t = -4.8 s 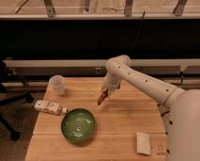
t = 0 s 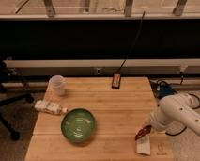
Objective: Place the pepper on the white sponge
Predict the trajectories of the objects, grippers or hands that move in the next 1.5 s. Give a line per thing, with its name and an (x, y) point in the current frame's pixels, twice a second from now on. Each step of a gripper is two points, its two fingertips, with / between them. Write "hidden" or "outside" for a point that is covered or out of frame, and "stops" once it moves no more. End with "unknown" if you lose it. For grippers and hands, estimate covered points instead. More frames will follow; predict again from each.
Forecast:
dried red pepper: (143, 132) (145, 136) (146, 140) (146, 143)
robot's right gripper: (147, 133)/(145, 130) (154, 141)/(147, 132) (159, 151)/(143, 130) (156, 151)/(139, 130)

